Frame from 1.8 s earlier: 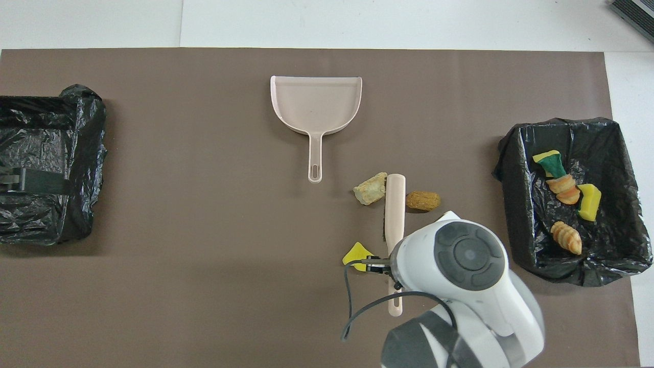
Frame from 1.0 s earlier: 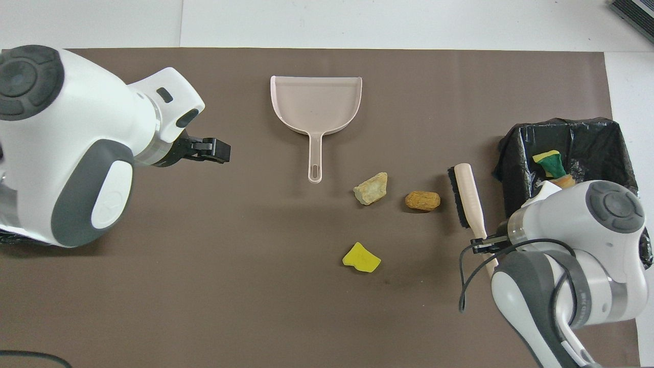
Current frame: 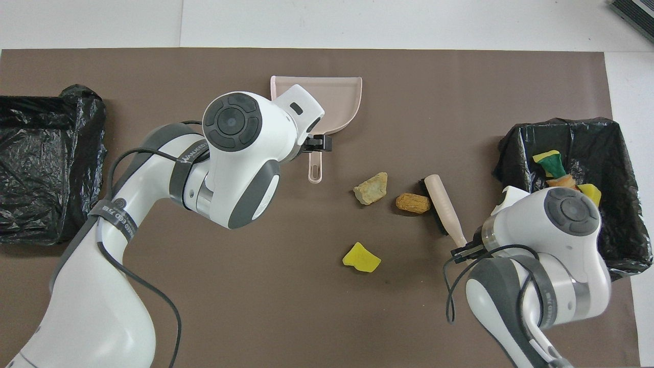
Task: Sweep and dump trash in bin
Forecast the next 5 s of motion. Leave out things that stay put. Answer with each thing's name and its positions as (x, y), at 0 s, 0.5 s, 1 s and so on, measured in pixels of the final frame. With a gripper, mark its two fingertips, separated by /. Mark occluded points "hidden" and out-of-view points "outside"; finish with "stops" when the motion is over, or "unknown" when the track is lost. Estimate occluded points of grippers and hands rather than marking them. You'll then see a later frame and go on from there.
pale pink dustpan: (316, 112) (316, 112) (316, 112) (316, 112) (309, 106) (260, 128) (221, 214) (226, 250) (256, 244) (269, 243) (272, 243)
beige hand brush: (456, 230) (454, 231) (454, 232) (454, 232) (441, 236) (417, 246) (409, 249) (408, 250) (401, 250) (381, 238) (349, 233)
pale bread chunk: (371, 189) (371, 189) (371, 189) (371, 189) (371, 189) (370, 187) (370, 187) (370, 187) (370, 187) (354, 187) (308, 190)
brown nugget: (413, 203) (412, 203) (412, 203) (412, 203) (400, 204) (384, 214) (379, 216) (378, 217) (377, 217) (362, 219) (322, 227)
robot's left gripper: (321, 146)/(281, 146) (341, 167)/(304, 163) (337, 162)/(301, 159) (329, 162)/(309, 161) (300, 155)/(287, 151) (223, 172)/(211, 163) (156, 249)/(149, 235) (158, 286)/(153, 272) (190, 274)/(186, 260) (209, 270)/(206, 256) (212, 271)/(209, 257)
robot's right gripper: (471, 251)/(461, 254) (470, 252)/(460, 255) (469, 252)/(460, 255) (469, 252)/(460, 255) (458, 255)/(449, 259) (431, 265)/(421, 268) (416, 270)/(406, 271) (416, 271)/(405, 271) (407, 272)/(397, 270) (395, 248)/(384, 248) (351, 255)/(342, 259)

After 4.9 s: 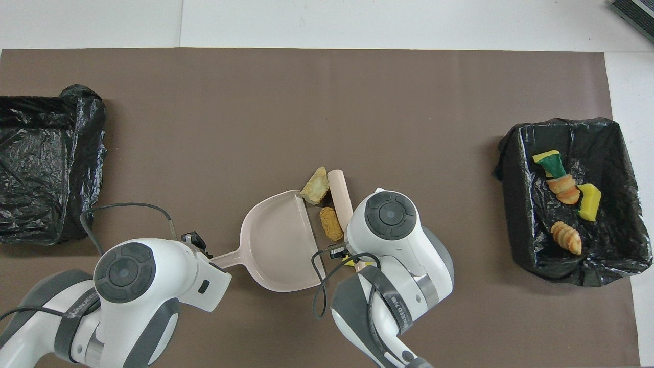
pale pink dustpan: (272, 243) (272, 243) (272, 243) (274, 243) (275, 243) (275, 243) (273, 239) (258, 216) (211, 188) (128, 171) (59, 160)
beige hand brush: (349, 231) (349, 238) (355, 253) (382, 293) (366, 295) (334, 284) (334, 283) (354, 271) (317, 299) (289, 314) (285, 313)
pale bread chunk: (315, 186) (292, 201) (275, 211) (276, 211) (277, 211) (277, 211) (276, 207) (257, 184) (207, 153) (132, 134) (57, 122)
brown nugget: (331, 223) (299, 238) (276, 248) (278, 247) (278, 246) (277, 246) (275, 243) (259, 220) (214, 194) (134, 177) (57, 167)
yellow sponge piece: (361, 258) hidden hidden (361, 258) (347, 256) (310, 262) (294, 263) (279, 239) (238, 212) (156, 199) (82, 189)
robot's left gripper: (212, 271)/(209, 257) (212, 271)/(209, 257) (213, 271)/(209, 257) (213, 271)/(209, 257) (215, 271)/(212, 257) (215, 271)/(212, 257) (214, 268)/(210, 254) (198, 251)/(193, 238) (146, 229)/(139, 215) (52, 208)/(47, 193) outside
robot's right gripper: (361, 248)/(351, 250) (324, 270)/(314, 273) (379, 277)/(368, 278) (403, 325)/(391, 322) (366, 324)/(356, 320) (335, 306)/(325, 308) (349, 306)/(338, 308) (368, 298)/(357, 300) (329, 327)/(317, 328) (294, 344)/(283, 345) (314, 304)/(274, 308)

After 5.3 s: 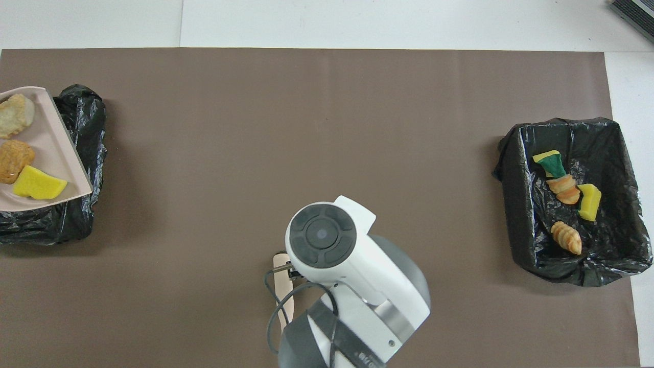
pale pink dustpan: (20, 153) (11, 168) (8, 179) hidden hidden hidden hidden hidden hidden hidden (7, 119)
pale bread chunk: (12, 116) hidden hidden (6, 163) (12, 159) (7, 153) stops
brown nugget: (12, 162) hidden hidden (5, 189) (10, 181) stops
yellow sponge piece: (39, 184) (14, 192) (4, 210) (10, 219) (13, 210) stops
robot's right gripper: (352, 261)/(308, 271) (434, 202)/(391, 219) (525, 174)/(477, 185) (594, 149)/(540, 157) (637, 170)/(578, 173) (632, 178)/(574, 178) (633, 192)/(575, 192) stops

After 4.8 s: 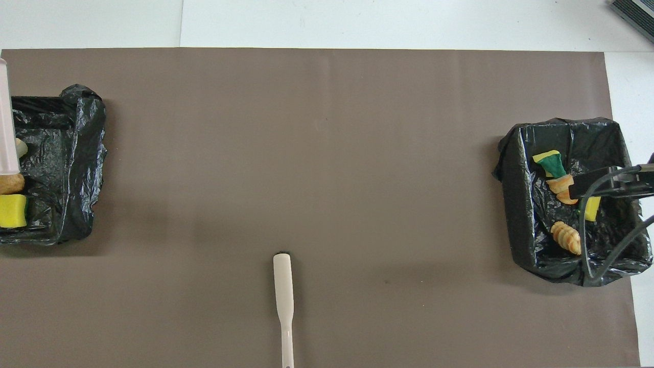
pale pink dustpan: (4, 121) (10, 118) (46, 148) (127, 175) (212, 162) (264, 156) (302, 151) (303, 144) (300, 133) stops
robot's left gripper: outside outside outside (52, 217)/(49, 203) (175, 200)/(166, 189) (268, 200)/(254, 198) (298, 205)/(284, 204) (296, 199)/(283, 198) (296, 187)/(282, 186) (298, 188)/(280, 187) (296, 180)/(259, 181)

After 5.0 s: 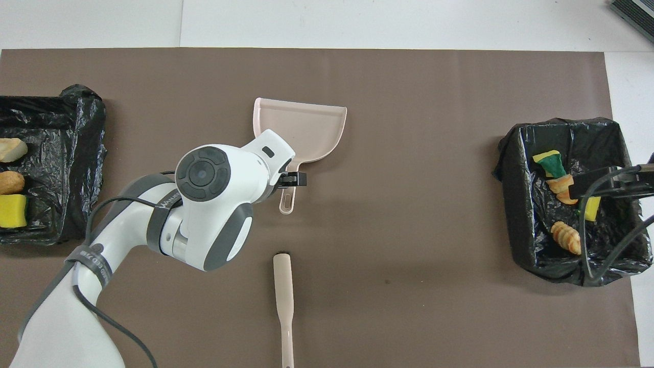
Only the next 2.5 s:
robot's left gripper: (296, 179)/(258, 181) (202, 164)/(158, 168) (130, 178)/(84, 178) (81, 194)/(24, 192) (62, 194)/outside (54, 193)/outside

